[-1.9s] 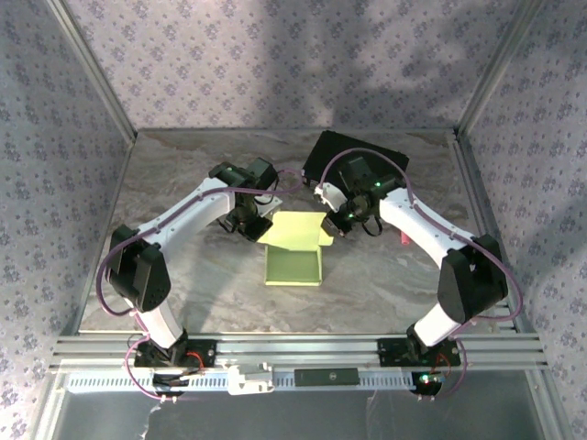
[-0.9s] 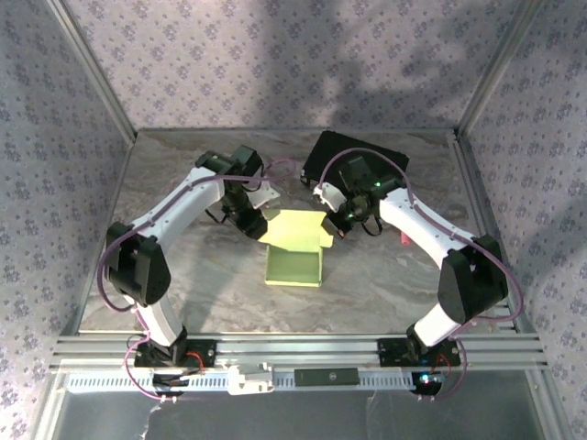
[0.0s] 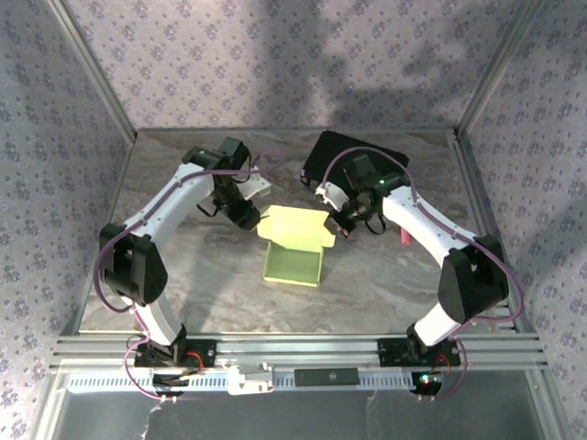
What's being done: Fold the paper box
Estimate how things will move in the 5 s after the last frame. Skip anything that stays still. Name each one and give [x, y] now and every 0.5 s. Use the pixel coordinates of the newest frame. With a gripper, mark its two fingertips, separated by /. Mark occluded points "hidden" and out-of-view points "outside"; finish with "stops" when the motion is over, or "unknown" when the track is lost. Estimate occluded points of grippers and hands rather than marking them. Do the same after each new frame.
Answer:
light green paper box: [294, 247] [292, 245] [291, 245] [290, 246] [288, 247] [288, 247] [288, 247] [287, 246] [287, 245] [286, 244] [284, 241]
robot's left gripper: [243, 218]/[253, 227] [253, 220]/[261, 229] [248, 210]/[257, 220] [255, 224]/[263, 233] [241, 218]/[251, 227] [255, 228]/[261, 234] [256, 230]/[259, 233] [257, 228]/[258, 229] [258, 226]/[258, 226] stops

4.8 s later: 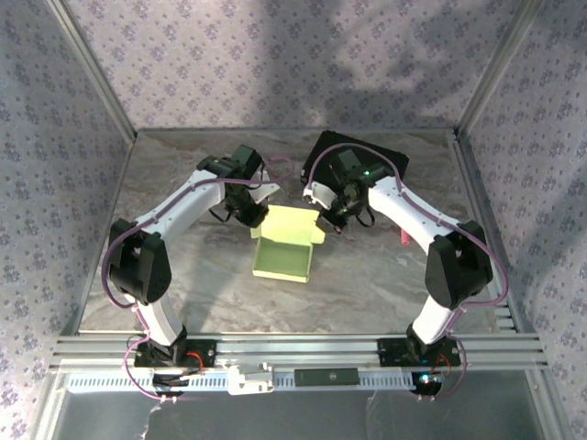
light green paper box: [285, 243] [280, 238] [277, 232] [272, 226] [270, 224] [269, 226] [270, 228] [273, 231] [274, 233] [276, 234] [279, 236]
robot's left gripper: [257, 223]/[258, 224] [254, 220]/[255, 220] [250, 215]/[251, 216] [246, 208]/[248, 208] [242, 212]/[243, 212] [242, 216]/[244, 216] [244, 224]/[246, 224] [244, 235]/[248, 235] [244, 234]/[248, 235] [247, 234]/[250, 234] [250, 234]/[253, 235]
robot's right gripper: [318, 228]/[319, 227] [314, 223]/[315, 223] [307, 214]/[307, 214] [298, 211]/[299, 211] [290, 206]/[290, 205] [289, 212]/[290, 212] [291, 218]/[292, 217] [291, 226]/[293, 226] [290, 229]/[293, 229] [285, 233]/[296, 231] [282, 236]/[297, 233]

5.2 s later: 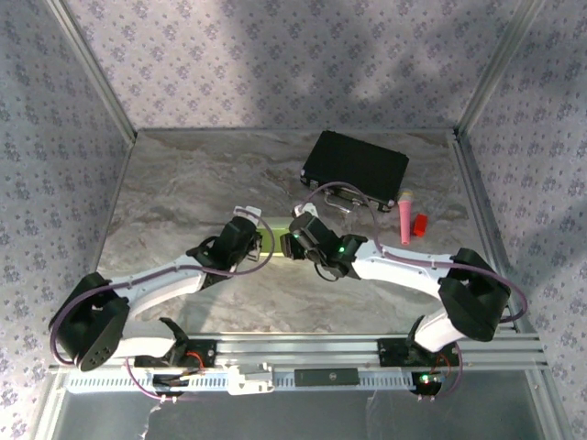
light green paper box: [281, 236] [288, 238] [287, 237] [286, 237] [285, 237] [284, 237] [284, 237] [286, 240] [289, 243] stops
robot's left gripper: [252, 232]/[255, 233] [257, 230]/[259, 230] [257, 228]/[258, 229] [257, 228]/[259, 229] [254, 235]/[262, 237] [248, 237]/[267, 241] [245, 238]/[260, 238] [251, 238]/[259, 236] [258, 239]/[266, 237] [261, 244]/[267, 242] [254, 240]/[265, 238]
robot's right gripper: [285, 240]/[300, 237] [290, 249]/[308, 245] [294, 246]/[316, 242] [307, 234]/[325, 234] [296, 209]/[306, 213] [288, 217]/[296, 221] [291, 223]/[299, 227] [295, 231]/[302, 235] [297, 233]/[304, 237] [298, 237]/[304, 240] [316, 217]/[327, 222]

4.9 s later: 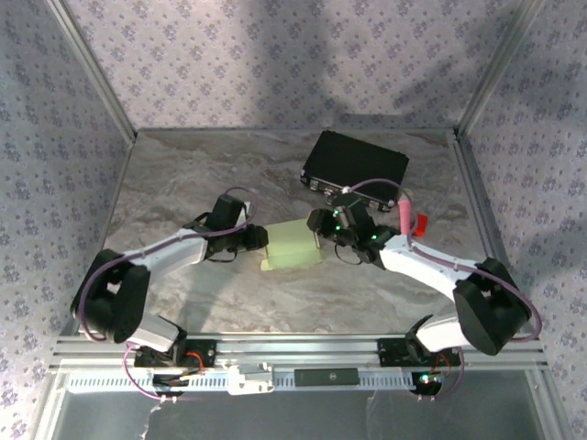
light green paper box: [292, 245] [292, 244] [291, 245] [289, 244] [287, 238] [285, 230] [284, 227] [283, 223] [282, 220] [279, 222] [268, 240]
robot's left gripper: [257, 242]/[266, 240] [254, 241]/[265, 237] [259, 247]/[266, 244] [257, 246]/[262, 244] [254, 246]/[262, 243] [230, 226]/[247, 210] [245, 236]/[252, 208] [256, 236]/[258, 210] [264, 236]/[264, 214] [263, 230]/[262, 217] [249, 250]/[249, 236]
robot's right gripper: [310, 219]/[319, 223] [317, 231]/[330, 237] [312, 234]/[326, 239] [305, 234]/[316, 240] [299, 234]/[307, 239] [301, 223]/[307, 231] [302, 214]/[308, 225] [302, 213]/[307, 225] [300, 211]/[304, 223] [298, 210]/[304, 227] [323, 207]/[336, 215]

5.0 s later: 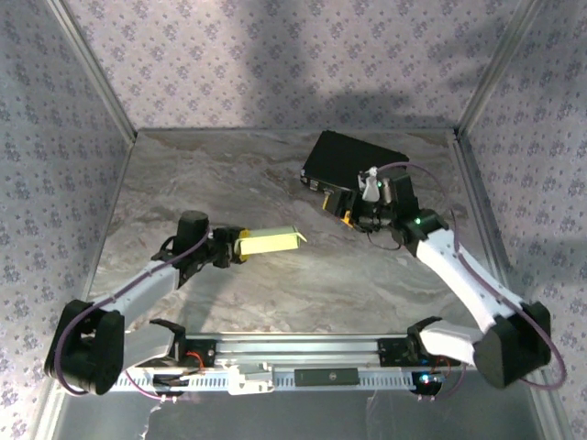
light green paper box: [268, 240] [263, 249] [259, 243] [255, 240] [255, 235] stops
robot's left gripper: [249, 250]/[249, 236] [242, 263]/[241, 249] [240, 259]/[239, 246] [237, 262]/[236, 244] [222, 248]/[223, 221] [197, 235]/[209, 216] [201, 240]/[219, 234] [206, 234]/[221, 232] [212, 235]/[224, 234] [217, 234]/[224, 233] [220, 230]/[227, 230]
robot's right gripper: [323, 206]/[336, 215] [297, 249]/[313, 241] [281, 236]/[298, 227] [280, 230]/[292, 225] [279, 227]/[290, 223] [281, 224]/[295, 219] [284, 214]/[295, 210] [284, 215]/[293, 209] [282, 214]/[289, 210] stops

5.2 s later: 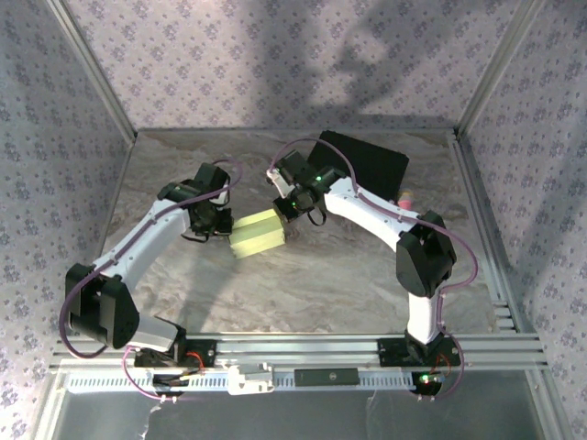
robot's left gripper: [220, 230]/[226, 230] [224, 230]/[225, 230] [225, 229]/[225, 229] [227, 227]/[228, 227] [227, 227]/[228, 227] [227, 228]/[228, 228] [227, 228]/[228, 228] [228, 229]/[229, 229] [229, 232]/[230, 232] [230, 236]/[230, 236] [230, 237]/[231, 237]
robot's right gripper: [281, 213]/[285, 210] [280, 214]/[281, 213] [280, 214]/[281, 214] [282, 216]/[283, 216] [283, 217]/[283, 217] [281, 219]/[282, 219] [282, 220]/[282, 220] [283, 224]/[283, 224] [284, 227]/[284, 227] [284, 230]/[285, 230] [279, 220]/[293, 218]

